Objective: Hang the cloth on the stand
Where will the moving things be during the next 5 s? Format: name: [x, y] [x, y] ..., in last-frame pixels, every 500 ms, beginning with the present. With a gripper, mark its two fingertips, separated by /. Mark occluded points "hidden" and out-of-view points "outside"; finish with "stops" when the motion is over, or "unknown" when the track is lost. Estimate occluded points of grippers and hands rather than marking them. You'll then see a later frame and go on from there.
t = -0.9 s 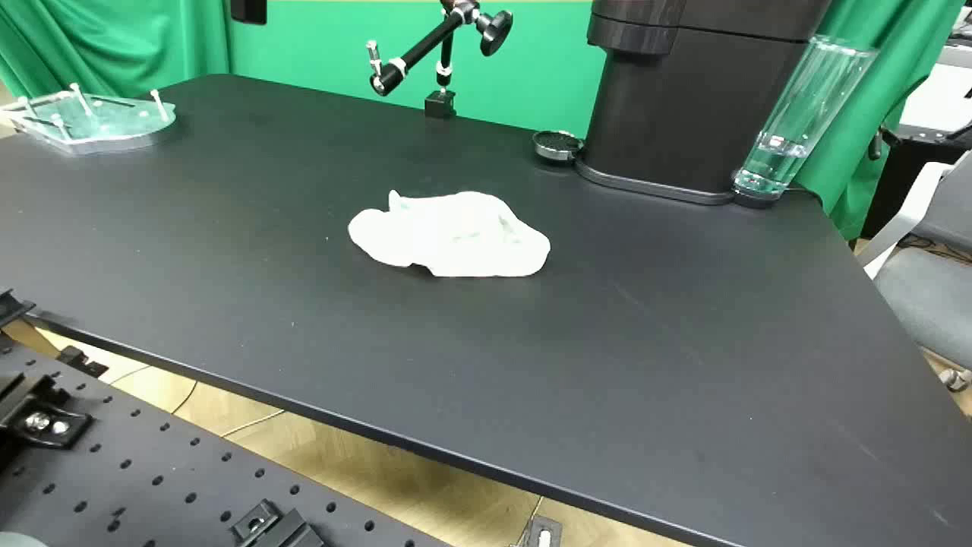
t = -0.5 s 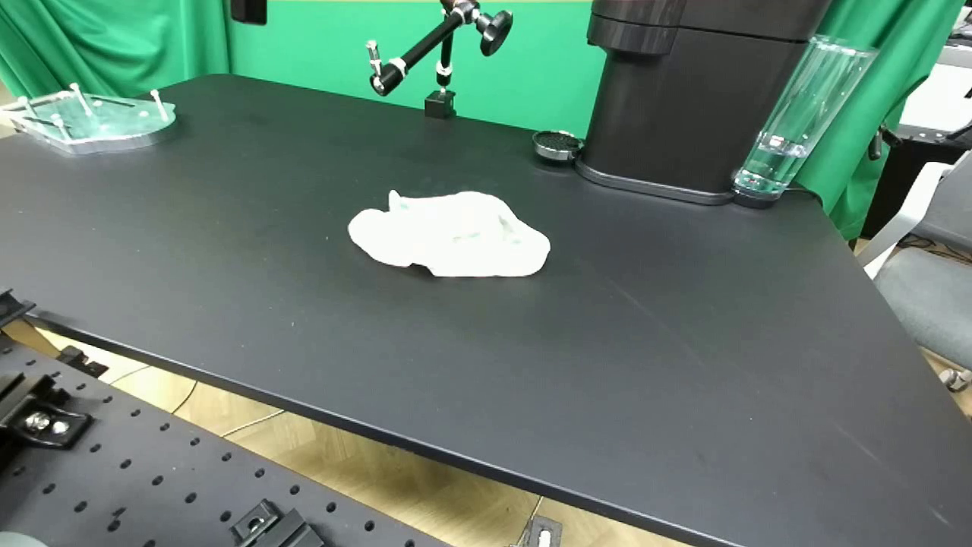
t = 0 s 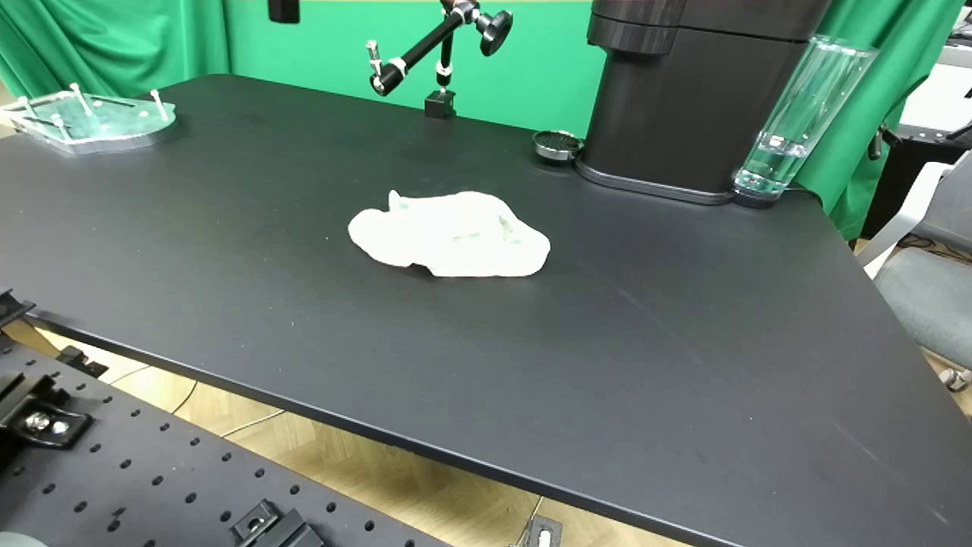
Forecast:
white cloth: [451, 236] [451, 236] [451, 236] [451, 236] [451, 236] [451, 236] [451, 237] [457, 223] [411, 127] [357, 45] [360, 24]
gripper: [284, 17]/outside [408, 75]/[302, 69] [464, 148]/[373, 151] [465, 175]/[376, 172] [474, 223]/[395, 211] [484, 246]/[420, 232] [462, 257]/[436, 249] [450, 204]/[449, 204] [403, 65]/[402, 65] outside outside

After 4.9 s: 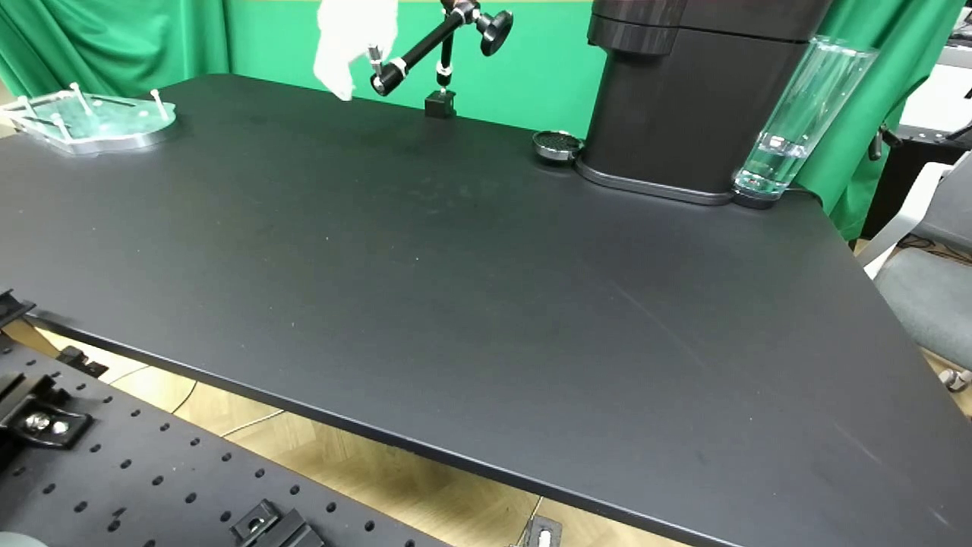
white cloth: [355, 21] [394, 45] [399, 53] [400, 57] [405, 62] [434, 122] [435, 142] [399, 105] [355, 67] [360, 57] [378, 49]
gripper: outside outside [426, 10]/[425, 10] [421, 29]/[420, 29] [418, 70]/[417, 70] [432, 107]/[431, 107] [431, 89]/[430, 89] [381, 41]/[380, 41] outside outside outside

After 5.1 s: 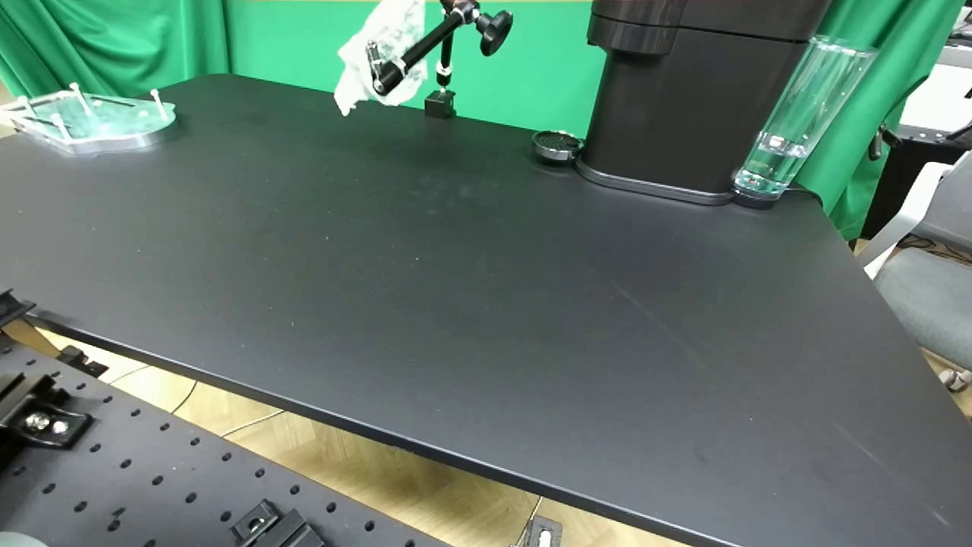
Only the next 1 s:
white cloth: [381, 49] [401, 40] [403, 57]
gripper: outside [456, 12]/[449, 12] [470, 21]/[431, 17]

